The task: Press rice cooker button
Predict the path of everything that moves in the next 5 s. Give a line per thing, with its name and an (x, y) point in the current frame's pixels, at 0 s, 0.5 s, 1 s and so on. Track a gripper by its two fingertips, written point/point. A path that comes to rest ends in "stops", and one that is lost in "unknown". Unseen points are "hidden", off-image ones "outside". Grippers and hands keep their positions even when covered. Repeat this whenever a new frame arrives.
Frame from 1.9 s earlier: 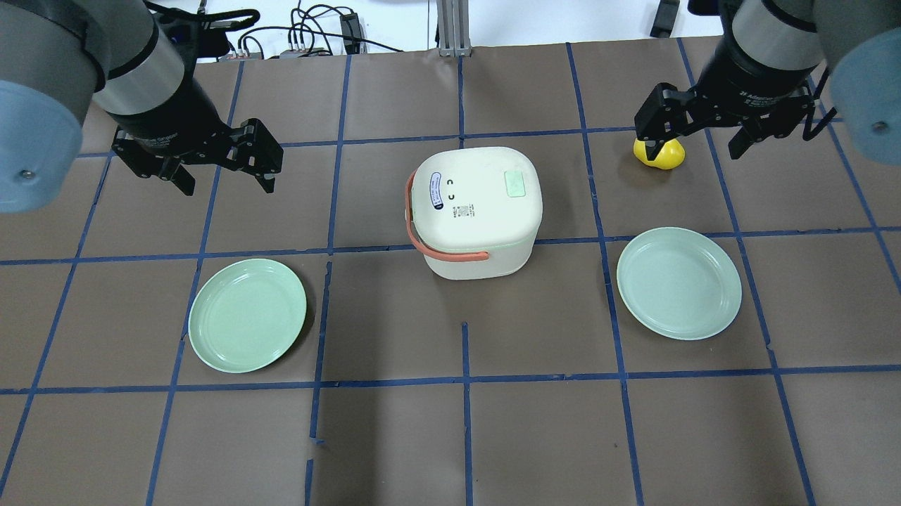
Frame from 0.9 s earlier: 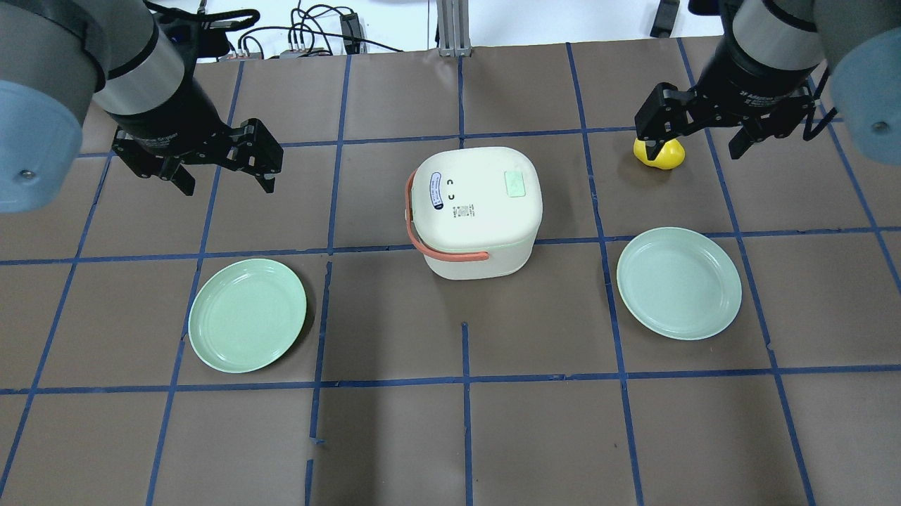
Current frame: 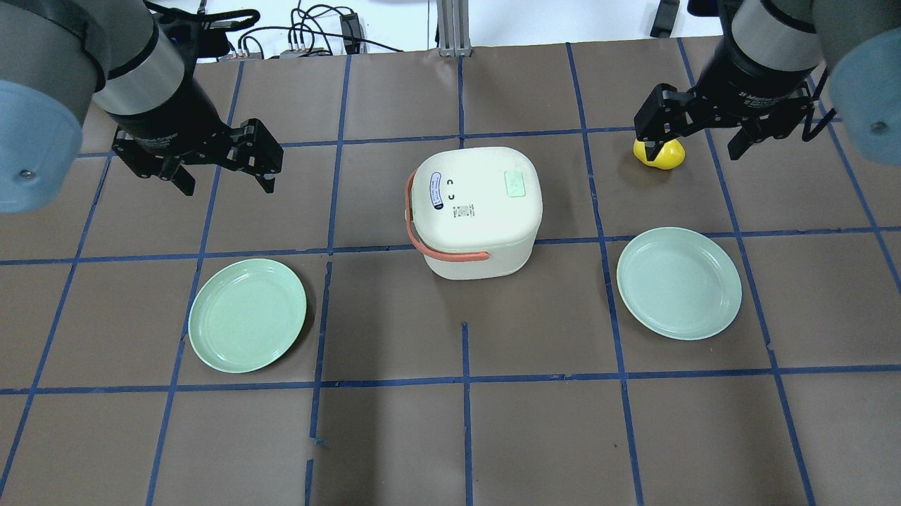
robot's right gripper: (652, 153)/(729, 153) (652, 153)/(729, 152) (653, 152)/(729, 152) (653, 152)/(729, 151) (653, 152)/(730, 151) (653, 152)/(730, 151) (653, 151)/(730, 150) (653, 147)/(730, 146) (661, 132)/(741, 132) (647, 111)/(723, 117) (657, 129)/(674, 131)

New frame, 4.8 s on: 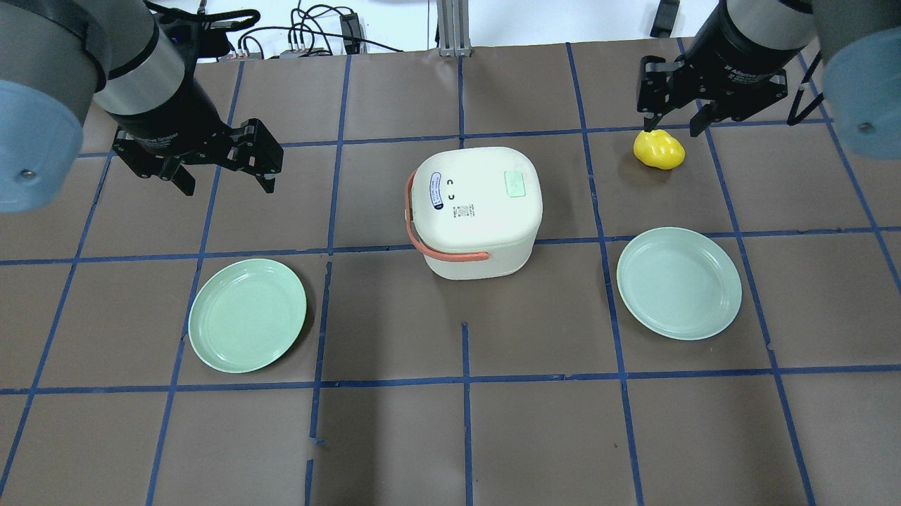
robot's right gripper: (645, 122)/(697, 128) (645, 131)/(647, 131) (559, 139)/(559, 139) (519, 148)/(519, 148) (518, 157)/(518, 157) (520, 171)/(520, 171) (518, 174)/(518, 174) (518, 177)/(518, 177) (518, 179)/(518, 179) (520, 173)/(520, 173) (525, 145)/(528, 145)

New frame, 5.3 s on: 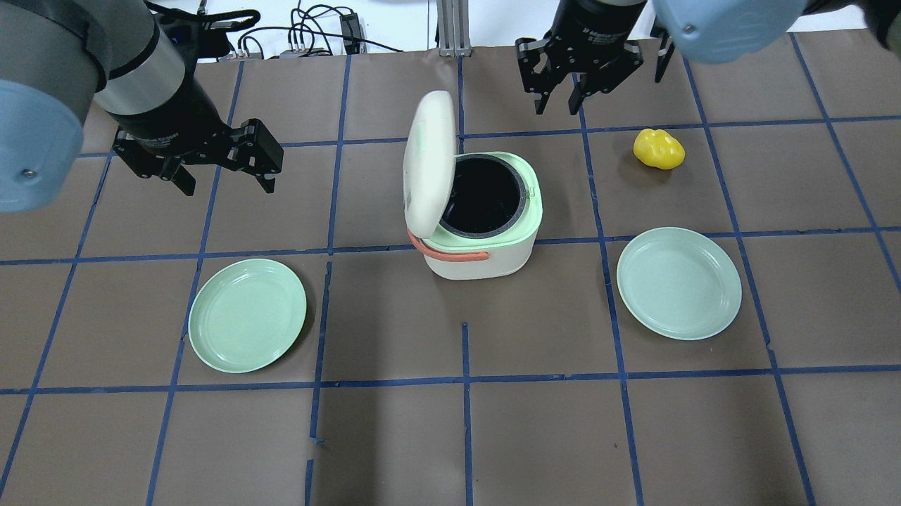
robot's right gripper: (543, 108)/(568, 109) (613, 43)/(686, 52) (633, 89)/(707, 96) (625, 113)/(696, 119) (641, 109)/(713, 112) (639, 97)/(712, 99) (639, 81)/(713, 81) (642, 72)/(717, 71) (648, 70)/(725, 68) (656, 68)/(733, 65) (659, 85)/(736, 83)

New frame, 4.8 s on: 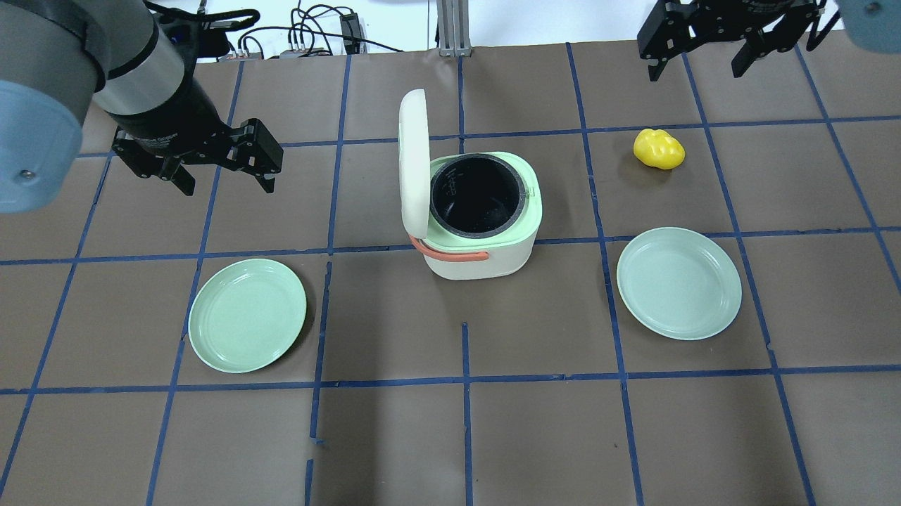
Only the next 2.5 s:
robot's right gripper: (656, 73)/(734, 70) (661, 87)/(738, 85) (662, 110)/(738, 108) (661, 122)/(737, 120) (660, 133)/(736, 131) (660, 133)/(736, 131)

